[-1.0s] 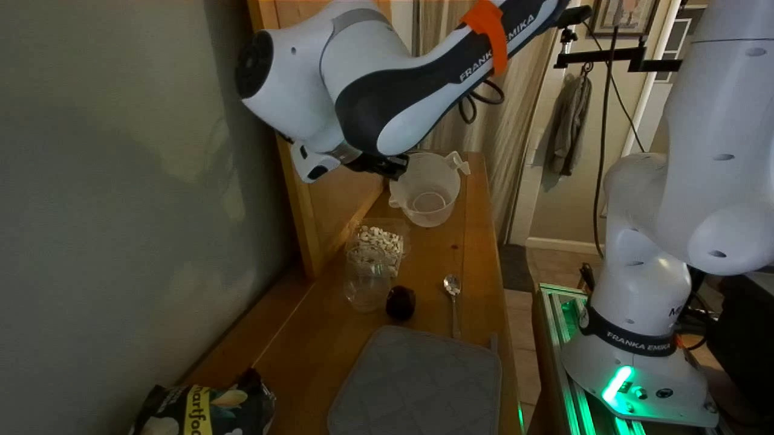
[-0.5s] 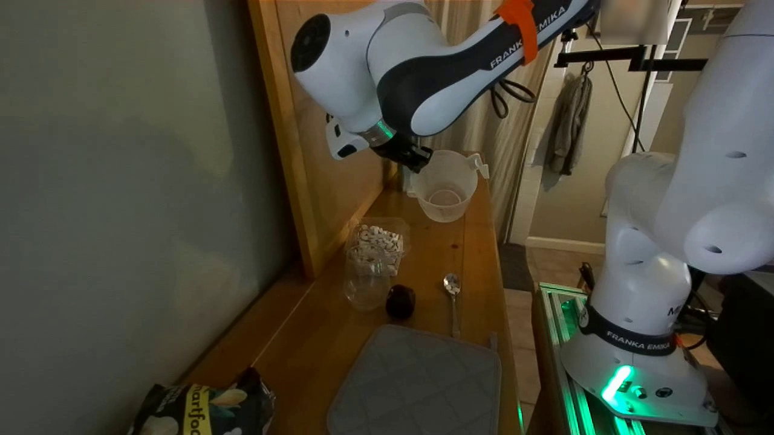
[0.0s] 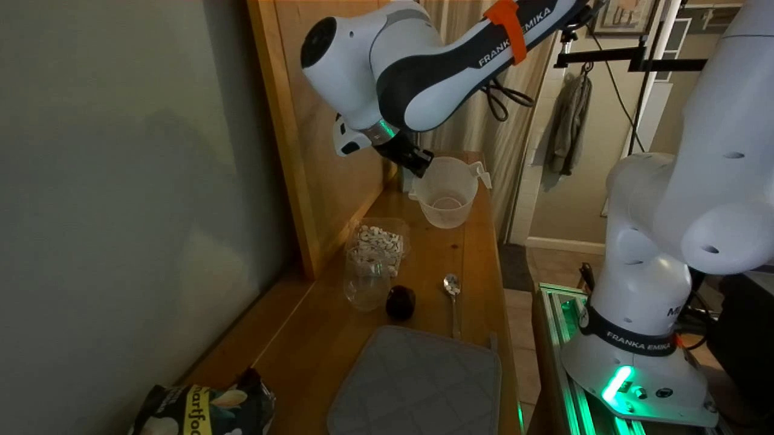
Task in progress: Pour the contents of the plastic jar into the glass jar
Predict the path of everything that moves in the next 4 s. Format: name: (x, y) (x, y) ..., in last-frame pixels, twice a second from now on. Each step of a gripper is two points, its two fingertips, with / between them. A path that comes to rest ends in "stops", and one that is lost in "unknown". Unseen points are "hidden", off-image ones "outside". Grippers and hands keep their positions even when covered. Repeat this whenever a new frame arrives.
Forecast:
clear plastic measuring jug: (447, 192) (448, 198) (450, 207) (455, 217) (458, 224) (457, 226) stops
gripper: (419, 171)/(420, 172) (426, 172)/(427, 173) (433, 181)/(434, 181) (442, 190)/(442, 190) (445, 197)/(446, 197) (446, 200)/(447, 200) (436, 192)/(447, 198) (430, 179)/(446, 189) (444, 174)/(456, 187)

